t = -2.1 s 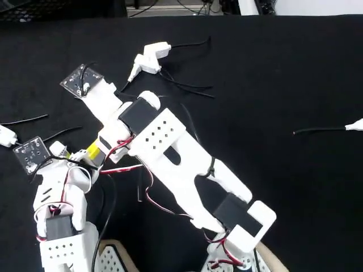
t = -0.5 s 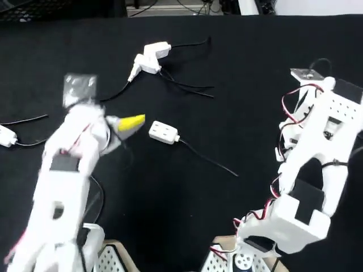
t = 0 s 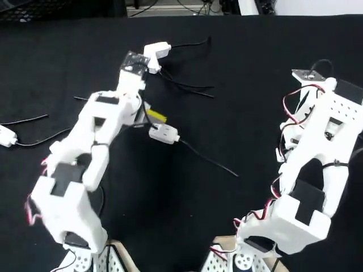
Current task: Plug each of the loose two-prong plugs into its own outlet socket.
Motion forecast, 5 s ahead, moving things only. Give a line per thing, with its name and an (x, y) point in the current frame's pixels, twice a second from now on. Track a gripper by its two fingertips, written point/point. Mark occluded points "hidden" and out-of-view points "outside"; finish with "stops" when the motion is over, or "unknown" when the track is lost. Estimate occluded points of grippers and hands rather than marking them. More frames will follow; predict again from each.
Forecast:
white outlet socket with black cord: (164, 133) (164, 133) (161, 141) (163, 137) (163, 137) (163, 137) (163, 137) (163, 137) (166, 137) (165, 141) (169, 138)
left gripper: (167, 120)/(133, 121) (175, 120)/(145, 119) (180, 138)/(150, 129) (172, 78)/(133, 87) (141, 71)/(106, 103) (150, 88)/(117, 117) (162, 103)/(131, 129) (174, 119)/(145, 140) (178, 129)/(152, 148) (177, 134)/(154, 148) (181, 136)/(158, 145)
right gripper: (298, 142)/(307, 144) (298, 142)/(307, 144) (298, 142)/(307, 144) (298, 142)/(307, 144) (294, 147)/(303, 150) (290, 152)/(299, 155) stops

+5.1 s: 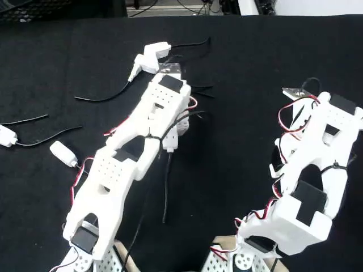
left gripper: (183, 136)/(159, 144) (183, 137)/(159, 144) (183, 140)/(155, 146) (156, 112)/(118, 131) (90, 99)/(49, 140) (67, 132)/(33, 177) (86, 151)/(55, 197) (86, 151)/(55, 197) (86, 151)/(55, 197) (88, 151)/(57, 198) (89, 151)/(58, 198)
right gripper: (290, 154)/(299, 157) (290, 154)/(299, 157) (290, 154)/(299, 157) (277, 147)/(287, 148) (240, 138)/(250, 136) (206, 135)/(214, 130) (185, 131)/(191, 124) (177, 126)/(180, 117) (174, 128)/(177, 118) (175, 127)/(179, 117) (176, 126)/(180, 117)

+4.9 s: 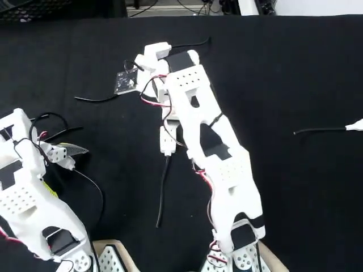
white outlet socket with black cord: (168, 141) (168, 143) (157, 151) (156, 150) (155, 147) stops
right gripper: (176, 126)/(180, 117) (176, 128)/(180, 119) (166, 139)/(170, 130) (163, 142)/(168, 132) (158, 145)/(169, 131) (159, 142)/(176, 131) (167, 145)/(188, 137) (167, 152)/(189, 145) (172, 156)/(190, 149) (170, 157)/(184, 151) (170, 156)/(181, 152)

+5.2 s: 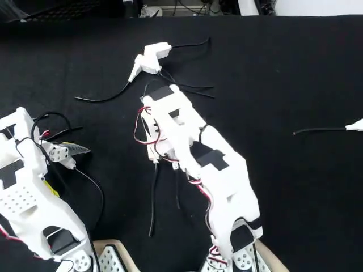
left gripper: (91, 151)/(60, 197) (91, 151)/(60, 197) (104, 150)/(68, 192) (116, 149)/(76, 188) (140, 126)/(93, 160) (123, 79)/(70, 103) (141, 80)/(87, 99) (160, 94)/(106, 110) (161, 102)/(107, 117) (160, 99)/(105, 116) (161, 97)/(105, 116)
right gripper: (170, 155)/(180, 152) (169, 155)/(179, 151) (166, 152)/(175, 147) (162, 149)/(171, 143) (163, 151)/(172, 145) (181, 145)/(190, 138) (177, 145)/(187, 139) (169, 147)/(179, 141) (165, 146)/(174, 139) (167, 138)/(177, 132) (172, 129)/(182, 123)

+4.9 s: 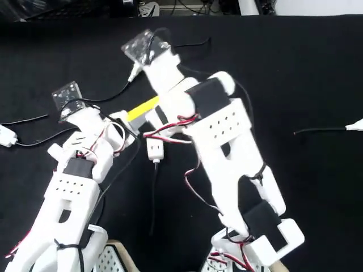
white two-prong plug with black cord: hidden hidden hidden hidden hidden hidden hidden hidden (180, 155) (191, 172) (191, 172)
left gripper: (160, 97)/(105, 116) (162, 98)/(106, 117) (163, 101)/(108, 119) (164, 101)/(108, 120) (163, 101)/(108, 119) (163, 101)/(107, 119) (163, 101)/(107, 119) (164, 102)/(109, 119) (164, 103)/(109, 120) (146, 103)/(92, 124) (111, 104)/(61, 132)
right gripper: (171, 130)/(181, 124) (173, 129)/(183, 123) (172, 133)/(181, 127) (171, 135)/(180, 129) (169, 136)/(179, 129) (167, 137)/(177, 131) (167, 137)/(177, 131) (167, 138)/(180, 130) (172, 142)/(191, 132) (181, 156)/(203, 144) (183, 177)/(203, 163)

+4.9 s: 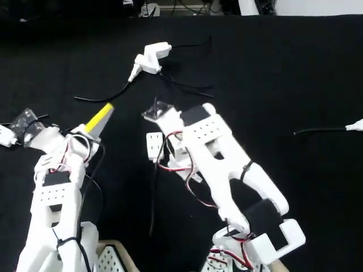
white two-prong plug with black cord: (191, 172) (191, 172) (191, 172) (191, 172) (191, 172) (191, 172) (175, 168) (158, 164) (145, 160) hidden hidden
left gripper: (111, 104)/(61, 131) (108, 104)/(59, 132) (108, 104)/(59, 132) (108, 104)/(59, 132) (108, 104)/(59, 132) (108, 104)/(59, 132) (117, 108)/(67, 133) (126, 112)/(75, 134) (126, 116)/(74, 138) (95, 120)/(48, 148) (95, 120)/(48, 148)
right gripper: (183, 176)/(203, 162) (184, 181)/(203, 167) (189, 179)/(206, 165) (187, 179)/(199, 168) (188, 177)/(196, 169) (188, 177)/(196, 169) (174, 174)/(182, 166) (160, 170)/(168, 162) (148, 170)/(156, 161) (145, 177)/(153, 169) (143, 176)/(151, 168)

